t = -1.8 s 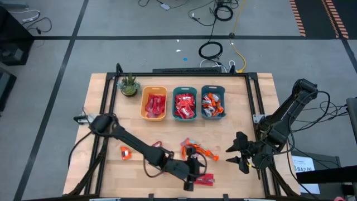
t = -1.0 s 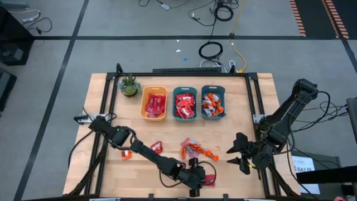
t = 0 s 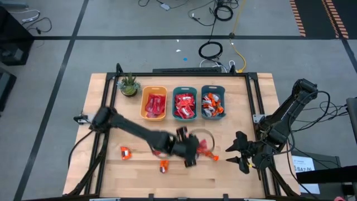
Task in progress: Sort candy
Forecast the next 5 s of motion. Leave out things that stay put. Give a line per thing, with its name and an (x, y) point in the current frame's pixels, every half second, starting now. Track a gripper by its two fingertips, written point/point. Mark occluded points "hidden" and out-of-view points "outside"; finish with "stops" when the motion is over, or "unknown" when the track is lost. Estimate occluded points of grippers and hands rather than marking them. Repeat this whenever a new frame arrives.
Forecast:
long red candy packet: (201, 146) (169, 114) (158, 103) stops
orange wrapped candy: (201, 150) (201, 150) (201, 150) (201, 150) (201, 150) (201, 150) (201, 150) (201, 150) (202, 148) (204, 146) (209, 124)
robot's left gripper: (196, 147)/(196, 148) (170, 114)/(170, 114) (150, 99)/(151, 99) (150, 96)/(155, 99) (151, 102)/(156, 106) (148, 114)/(154, 119) (146, 118)/(152, 123) stops
robot's right gripper: (226, 160)/(226, 151) (223, 156)/(224, 148) (221, 149)/(222, 142) (220, 146)/(222, 139) (220, 146)/(222, 139) (220, 147)/(222, 139) (216, 142)/(218, 134) (206, 146)/(209, 139) (202, 153)/(204, 146) (202, 150)/(202, 149) (210, 125)/(211, 124)

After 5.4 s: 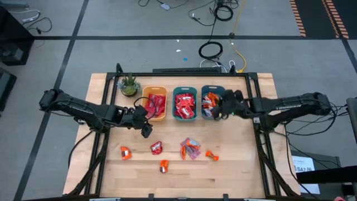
orange twist-wrapped candy: (212, 155) (212, 155) (212, 155) (212, 155) (212, 155) (213, 152) (215, 131) (213, 97) (212, 98) (211, 99) (210, 100)
robot's right gripper: (215, 100)/(216, 99) (215, 95)/(220, 93) (213, 100)/(220, 96) (211, 130)/(214, 124) (212, 156)/(213, 148) (212, 158)/(213, 153) (214, 135)/(214, 135) (214, 104)/(214, 104) (212, 101)/(217, 99) (204, 109)/(209, 105) (203, 132)/(206, 125)

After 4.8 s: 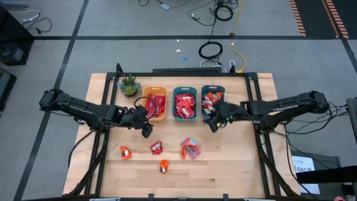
orange and white candy: (193, 144) (193, 144) (193, 144) (200, 127) (210, 104) (213, 96) (212, 97) (209, 98) stops
robot's left gripper: (148, 120)/(153, 126) (148, 120)/(153, 126) (149, 120)/(153, 126) (149, 120)/(154, 126) (151, 120)/(156, 125) (153, 120)/(158, 126) (152, 118)/(159, 126) (158, 111)/(166, 119) (191, 136)/(189, 150) (191, 150)/(186, 161) (188, 154)/(188, 154)
robot's right gripper: (203, 120)/(207, 115) (196, 143)/(198, 135) (192, 147)/(194, 141) (198, 134)/(198, 133) (214, 103)/(214, 103) (213, 101)/(218, 98) (211, 109)/(217, 105) (214, 118)/(219, 114) (215, 127)/(220, 122) (216, 133)/(221, 128) (216, 132)/(221, 127)

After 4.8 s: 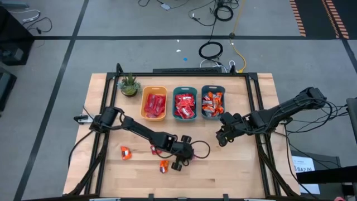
pink candy packet: (190, 150) (188, 137) (178, 126) (167, 115) (157, 104) stops
slim orange candy: hidden (175, 146) (175, 146) (175, 147) (175, 147) (175, 147) (175, 147) (178, 142) (184, 134) (222, 106) (218, 108)
robot's left gripper: (187, 154)/(186, 157) (192, 140)/(192, 141) (173, 111)/(174, 112) (155, 102)/(156, 103) (155, 102)/(156, 103) (155, 103)/(158, 106) (154, 105)/(158, 108) (154, 105)/(158, 108) (155, 104)/(158, 108) (155, 105)/(158, 108) (158, 119)/(160, 125)
robot's right gripper: (216, 133)/(221, 127) (211, 128)/(216, 124) (201, 129)/(205, 124) (189, 139)/(192, 133) (179, 144)/(182, 138) (171, 147)/(174, 140) (174, 148)/(176, 140) (174, 150)/(176, 145) (185, 135)/(186, 134) (217, 105)/(218, 104) (219, 105)/(223, 102)

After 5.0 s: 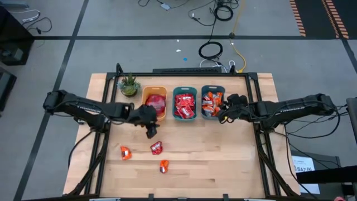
small red candy packet: (157, 148) (157, 148) (157, 148) (157, 148) (157, 148) (159, 149) (171, 123) (186, 90) (185, 93) (185, 96) (185, 98)
robot's left gripper: (158, 119)/(160, 125) (153, 140)/(153, 147) (156, 142)/(157, 148) (155, 134)/(157, 140) (157, 141)/(157, 149) (159, 147)/(159, 150) (178, 123)/(179, 124) (184, 89)/(185, 91) (185, 87)/(187, 89) (180, 89)/(185, 94) (174, 108)/(176, 116)
robot's right gripper: (219, 105)/(223, 102) (219, 110)/(225, 106) (218, 110)/(224, 106) (217, 110)/(223, 106) (217, 110)/(223, 106) (217, 111)/(222, 107) (216, 110)/(222, 107) (214, 111)/(219, 107) (213, 113)/(219, 108) (213, 113)/(219, 108) (204, 127)/(205, 120)

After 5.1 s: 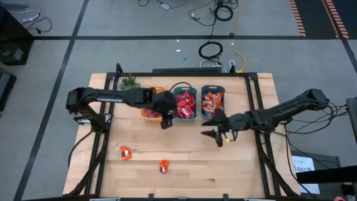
orange candy with dark label: (164, 166) (164, 166) (166, 161) (168, 156) (170, 151) (190, 123) (211, 95) (210, 95) stops
robot's left gripper: (173, 110)/(174, 118) (157, 121)/(159, 129) (148, 135)/(149, 143) (144, 142)/(143, 150) (145, 145)/(144, 153) (146, 145)/(145, 154) (151, 139)/(151, 147) (155, 130)/(156, 137) (155, 130)/(158, 140) (142, 140)/(145, 150) (122, 140)/(131, 145)
robot's right gripper: (201, 131)/(202, 124) (183, 148)/(183, 140) (161, 165)/(160, 157) (162, 170)/(162, 165) (167, 150)/(167, 150) (191, 116)/(191, 116) (211, 98)/(211, 98) (212, 96)/(214, 93) (208, 102)/(211, 98) (205, 121)/(207, 117) (199, 131)/(202, 127)

